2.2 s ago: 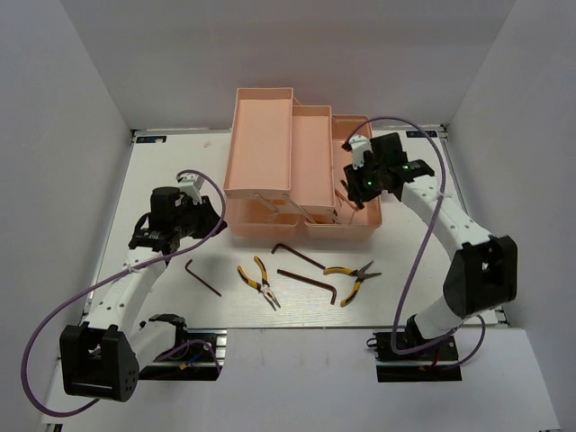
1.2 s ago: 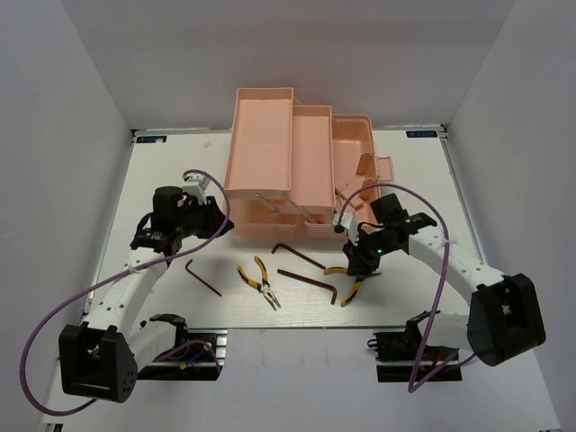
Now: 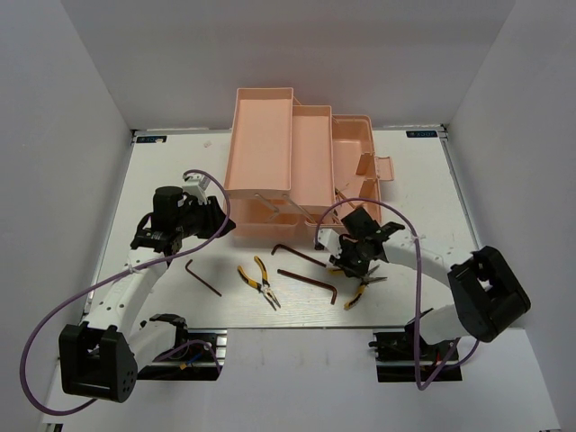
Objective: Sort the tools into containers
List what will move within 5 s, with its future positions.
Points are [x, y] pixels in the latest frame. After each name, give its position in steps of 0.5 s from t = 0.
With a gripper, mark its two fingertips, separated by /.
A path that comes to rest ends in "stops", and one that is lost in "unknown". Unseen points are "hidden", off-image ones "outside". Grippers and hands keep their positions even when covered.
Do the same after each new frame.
yellow-handled long-nose pliers: [357, 282] [339, 227] [309, 152] [317, 148] [314, 149] [309, 154] [305, 160] stops
yellow and black pliers: [259, 281] [259, 281] [259, 281] [259, 281] [259, 281] [259, 281] [259, 281] [259, 281] [259, 282] [259, 287] [277, 265]
robot's left gripper: [227, 224]/[235, 224] [227, 224]/[235, 224] [228, 224]/[236, 224] [225, 242]/[235, 240] [236, 263]/[246, 261] [239, 267]/[251, 265] [240, 277]/[252, 275] [239, 279]/[252, 276] [240, 281]/[253, 277] [245, 283]/[247, 282] [272, 248]/[274, 249]
robot's right gripper: [348, 273]/[349, 271] [325, 218]/[325, 215] [310, 135]/[313, 135] [326, 142]/[328, 143] [317, 142]/[319, 143] [309, 145]/[311, 146] [313, 144]/[319, 149] [350, 172]/[365, 175] [361, 202]/[376, 204] [364, 205]/[378, 206] [367, 209]/[378, 210]

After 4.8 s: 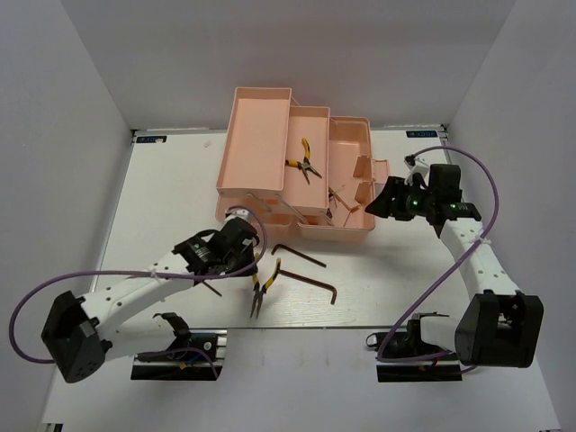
yellow and black pliers: [262, 284] [297, 238] [314, 194] [311, 165] [306, 159] stops
large brown hex key: [311, 283] [311, 283] [311, 283] [311, 283] [311, 283] [311, 283] [311, 283] [311, 283] [309, 288] [293, 258] [248, 151]
robot's left gripper: [253, 268]/[255, 268] [291, 224]/[293, 225] [310, 164]/[312, 165] [305, 146]/[307, 146] [296, 141]/[317, 146] [232, 192]/[240, 192] [201, 268]/[227, 259] [204, 285]/[230, 274] [204, 292]/[229, 279] [204, 296]/[228, 283] [203, 297]/[225, 284]
robot's right gripper: [366, 208]/[380, 210] [378, 208]/[378, 208] [380, 208]/[380, 208] [378, 210]/[378, 210] [362, 218]/[368, 217] [328, 261]/[329, 259] [318, 282]/[320, 273] [315, 287]/[316, 280] [312, 288]/[312, 286] [298, 261]/[298, 260] [254, 153]/[254, 152]

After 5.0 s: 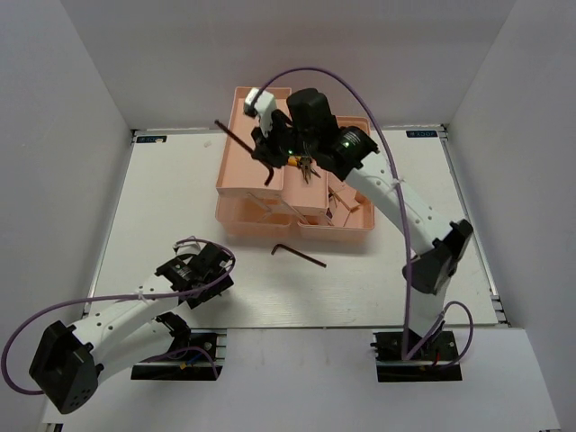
large brown hex key: [248, 151] [253, 151] [257, 151] stops
thin brown hex key: [202, 278] [202, 277] [203, 275] [205, 268] [215, 226] [225, 183] [248, 138] [256, 149] stops
robot's left gripper: [203, 297]/[225, 284] [198, 299]/[220, 287] [199, 289]/[214, 280] [205, 279]/[206, 278] [208, 277]/[208, 277] [210, 215]/[211, 215] [248, 151]/[249, 151] [240, 147]/[261, 143] [213, 181]/[240, 182] [202, 205]/[233, 209] [200, 205]/[230, 208]
robot's right gripper: [254, 153]/[254, 152] [268, 145]/[279, 137] [307, 148]/[319, 142] [326, 181]/[338, 176] [330, 209]/[339, 192] [338, 248]/[338, 248] [335, 267]/[337, 263] [329, 268]/[333, 256] [315, 260]/[320, 249] [310, 261]/[315, 251] [313, 257]/[313, 257]

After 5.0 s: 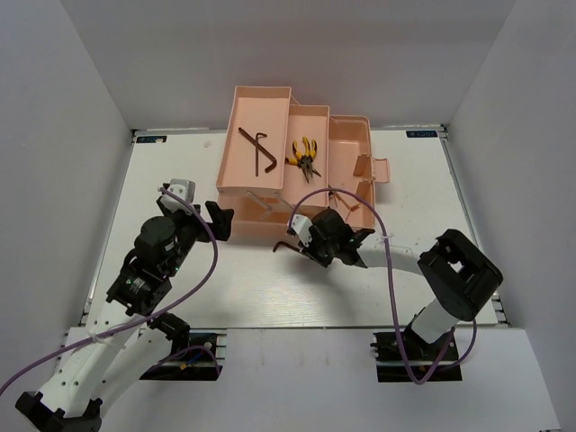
yellow-handled long-nose pliers: [304, 162] [304, 162] [304, 162] [304, 162] [304, 162] [304, 162] [304, 162] [304, 162] [304, 162] [309, 160] [321, 155]
yellow and black pliers: [305, 158] [305, 158] [305, 158] [305, 158] [305, 158] [305, 158] [305, 158] [305, 158] [305, 158] [309, 158] [323, 153]
large brown hex key: [259, 149] [259, 149] [259, 149] [259, 149] [259, 149] [259, 149] [259, 149] [259, 149] [259, 151] [264, 151] [278, 147]
thin brown hex key: [257, 152] [257, 152] [257, 152] [257, 152] [256, 153] [256, 153] [256, 153] [256, 153] [256, 155] [262, 155] [277, 149]
medium brown hex key: [299, 251] [301, 284] [268, 227] [240, 143] [252, 148] [257, 150] [257, 150] [257, 150] [257, 151] [264, 150] [278, 146]
pink cantilever toolbox: [295, 168] [295, 168] [295, 168] [295, 168] [295, 168] [295, 168] [295, 168] [295, 168] [295, 169] [301, 169] [310, 168]
robot's left gripper: [200, 204]/[231, 208] [197, 205]/[228, 208] [185, 207]/[216, 206] [175, 211]/[207, 207] [176, 212]/[208, 208] [174, 223]/[206, 215] [169, 223]/[201, 214] [155, 234]/[183, 219] [144, 245]/[164, 229] [198, 248]/[211, 238] [223, 250]/[227, 246]
robot's right gripper: [312, 256]/[312, 256] [319, 286]/[319, 286] [294, 238]/[294, 238] [260, 153]/[260, 153] [263, 156]/[277, 147] [255, 189]/[255, 184] [251, 254]/[249, 233] [243, 232]/[244, 211] [247, 223]/[247, 223] [259, 228]/[259, 228] [272, 215]/[272, 214]

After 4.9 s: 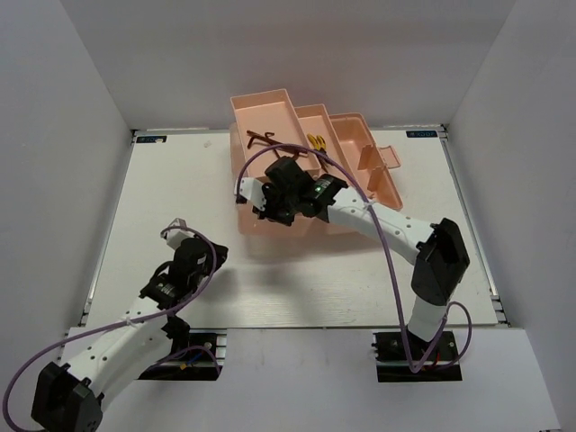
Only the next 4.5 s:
yellow-handled long-nose pliers: [319, 155] [331, 157] [339, 158] hidden hidden hidden hidden hidden hidden hidden
yellow and black pliers: [320, 153] [331, 155] [338, 155] hidden hidden hidden hidden hidden hidden hidden
large brown hex key: [275, 147] [288, 146] [298, 144] [313, 148] [320, 149] [326, 151] [343, 161] [357, 169] hidden hidden
thin brown hex key: [274, 149] [288, 149] [298, 148] [310, 152] [317, 154] [323, 157] [341, 166] [357, 174] hidden hidden
medium brown hex key: [275, 146] [290, 146] [299, 144] [313, 151] [319, 152] [323, 153] [340, 162] [356, 170] hidden hidden
pink cantilever toolbox: [309, 168] [314, 169] [316, 169] [319, 171] [321, 170] [324, 168] [340, 165] [357, 166] [364, 173] [364, 173]
robot's left gripper: [220, 252]/[225, 247] [238, 241]/[242, 237] [252, 211]/[256, 206] [262, 201]/[266, 193] [264, 194]/[268, 186] [263, 187]/[267, 180] [284, 145]/[288, 140] [318, 142]/[320, 139] [281, 137]/[301, 139] [230, 199]/[256, 206]
robot's right gripper: [270, 216]/[271, 216] [277, 219]/[277, 218] [278, 221]/[278, 219] [277, 238]/[281, 222] [278, 228]/[283, 210] [302, 153]/[302, 153] [423, 145]/[423, 145] [429, 177]/[432, 176] [421, 193]/[440, 194] [416, 210]/[444, 214]

